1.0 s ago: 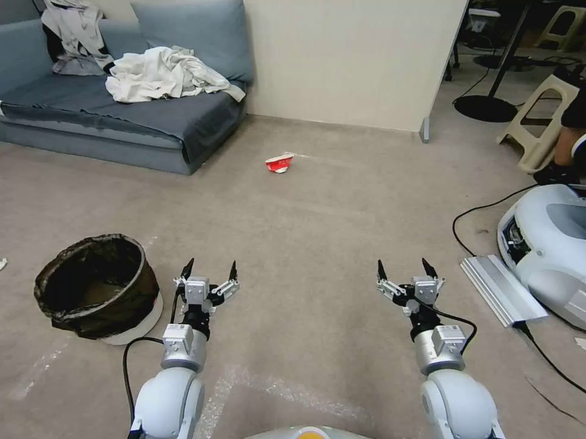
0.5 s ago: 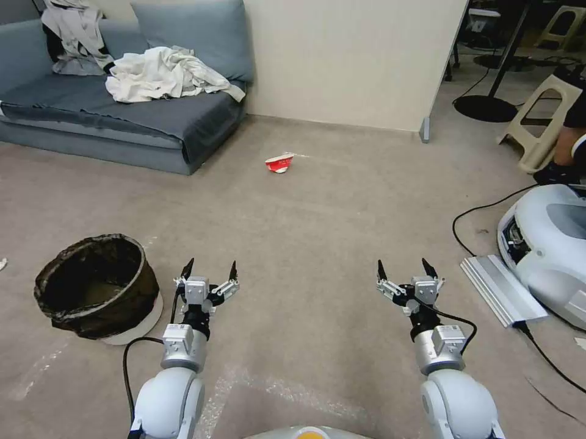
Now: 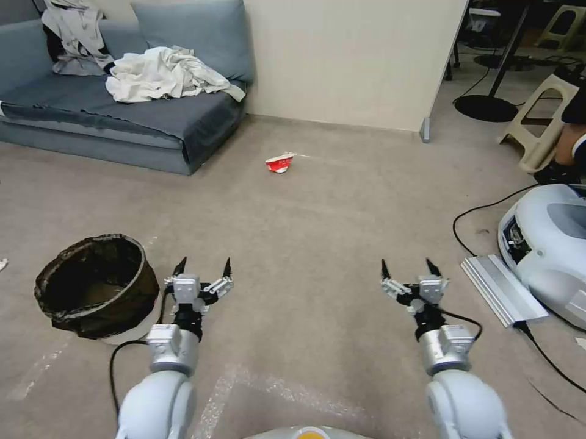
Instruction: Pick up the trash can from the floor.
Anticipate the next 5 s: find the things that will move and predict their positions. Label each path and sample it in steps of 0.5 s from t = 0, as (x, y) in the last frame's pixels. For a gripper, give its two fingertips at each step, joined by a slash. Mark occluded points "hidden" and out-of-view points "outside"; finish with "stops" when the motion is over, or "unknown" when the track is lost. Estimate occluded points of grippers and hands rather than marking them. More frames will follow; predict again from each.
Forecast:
trash can with black liner: (99, 289) (99, 289) (107, 286) (150, 269) (193, 252) (238, 237) (272, 233) (272, 234) (271, 245) (268, 258) (267, 273)
robot's left gripper: (189, 258)/(232, 259) (168, 255)/(216, 253) (166, 260)/(214, 257) (162, 262)/(211, 258) (162, 262)/(211, 258) (155, 262)/(205, 257) (152, 259)/(202, 254) (152, 258)/(202, 254) (148, 258)/(198, 253) stops
robot's right gripper: (425, 256)/(381, 257) (475, 242)/(423, 237) (469, 237)/(418, 233) (464, 233)/(415, 230) (464, 233)/(415, 230) (457, 233)/(409, 231) (457, 231)/(410, 230) (457, 231)/(409, 231) (454, 231)/(407, 231) stops

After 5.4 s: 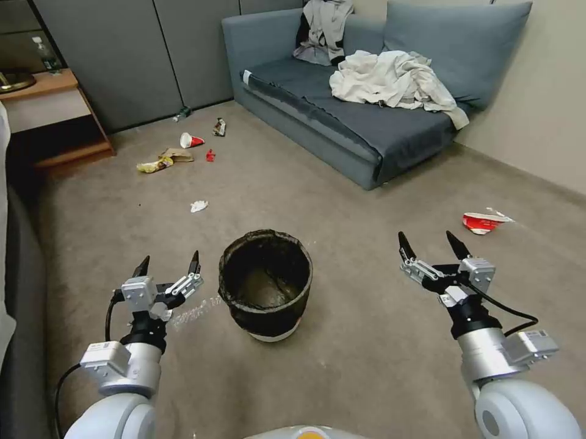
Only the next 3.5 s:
trash can with black liner: (266, 284) (266, 284) (266, 284) (266, 284) (266, 281) (260, 274) (246, 268) (243, 270)
robot's left gripper: (151, 258)/(199, 251) (185, 274)/(221, 261) (212, 280)/(243, 267) (221, 291)/(246, 280) (230, 286)/(238, 282) (228, 276)/(229, 276) (204, 267)/(205, 267) (204, 273)/(204, 273)
robot's right gripper: (449, 228)/(402, 229) (447, 229)/(400, 231) (460, 231)/(412, 232) (462, 234)/(413, 233) (460, 234)/(412, 234) (460, 233)/(412, 233) (456, 229)/(408, 229) (457, 227)/(408, 228)

